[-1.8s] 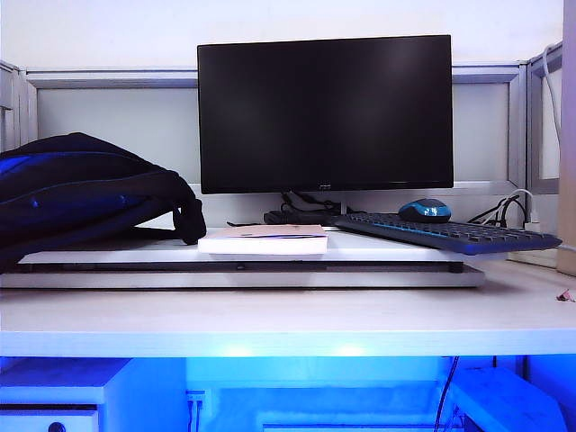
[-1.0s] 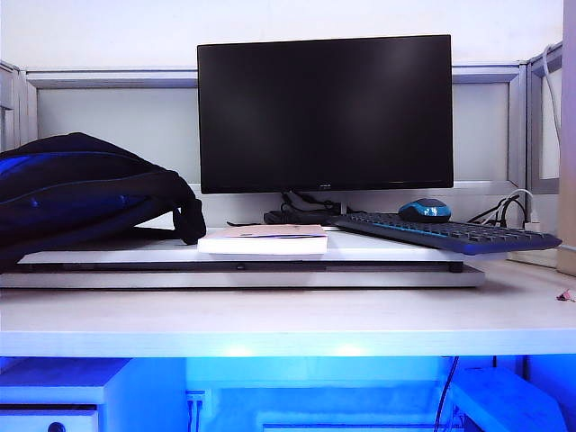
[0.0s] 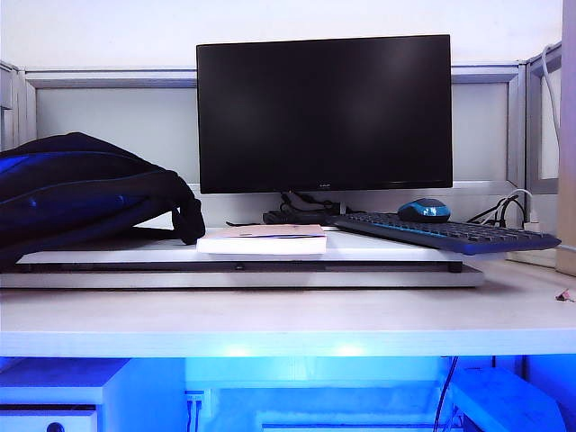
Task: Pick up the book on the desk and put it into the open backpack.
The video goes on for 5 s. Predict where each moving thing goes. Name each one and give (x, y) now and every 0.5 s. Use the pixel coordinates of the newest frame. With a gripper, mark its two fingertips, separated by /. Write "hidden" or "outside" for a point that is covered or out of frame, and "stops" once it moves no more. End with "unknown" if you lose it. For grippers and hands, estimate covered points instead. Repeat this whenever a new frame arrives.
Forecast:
pale pink book: (263, 239) (263, 239) (263, 239) (263, 239) (263, 239) (263, 239) (263, 239) (262, 235) (262, 229) (254, 187) (248, 155)
robot's left gripper: outside outside outside outside outside outside/(14, 13) outside/(17, 15) outside/(17, 13) outside/(18, 15) outside/(28, 46) (19, 138)/(42, 68)
robot's right gripper: outside outside (362, 50)/(388, 132) (341, 149)/(357, 221) (322, 191)/(341, 257) (311, 208)/(330, 271) (290, 212)/(309, 273) (287, 237)/(290, 247) (286, 217)/(288, 227) (275, 169)/(277, 179) (271, 130)/(272, 140)

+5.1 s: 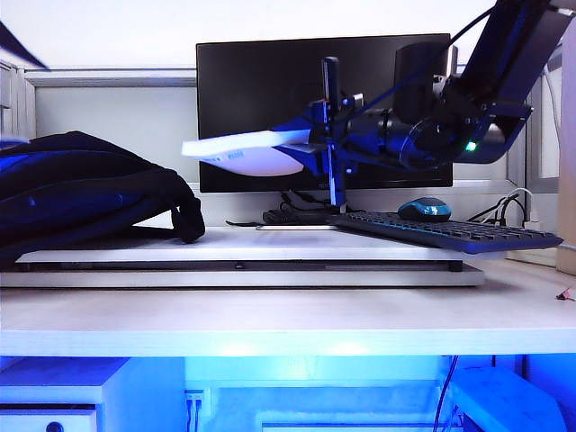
pale pink book: (248, 151) (232, 142) (205, 136) (176, 118) (167, 131) (137, 149) (109, 165) (107, 179) (99, 191) hidden (119, 216)
black and blue backpack: (83, 196) (83, 196) (81, 191) (85, 174) (87, 162) (87, 158) (87, 160) (87, 164) (88, 165) (90, 169) (90, 177)
robot's left gripper: (22, 143)/(45, 74) (38, 189)/(63, 130) (50, 148)/(56, 132) (45, 85)/(45, 83) (48, 55)/(48, 51) (49, 54)/(49, 51) (51, 55)/(51, 52) (52, 56)/(51, 53) (53, 56)/(52, 53) (64, 66)/(64, 61) (103, 89)/(99, 32)
robot's right gripper: (270, 128)/(271, 138) (255, 113)/(256, 124) (232, 105)/(233, 116) (199, 81)/(201, 93) (192, 118)/(196, 128) (155, 131)/(158, 141) (129, 155)/(132, 165) (117, 120)/(132, 177) (140, 57)/(160, 117) (185, 37)/(207, 93) (198, 19)/(222, 75)

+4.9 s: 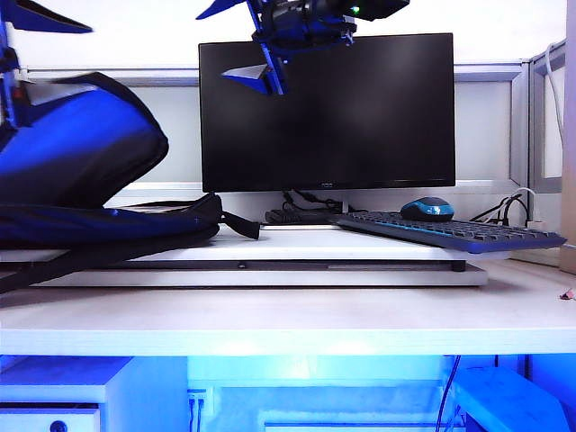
robot's left gripper: (95, 88)/(93, 32) outside outside outside outside outside outside outside outside outside outside
robot's right gripper: (197, 18)/(221, 74) (211, 6)/(237, 60) outside/(335, 8) outside outside outside outside outside outside outside outside

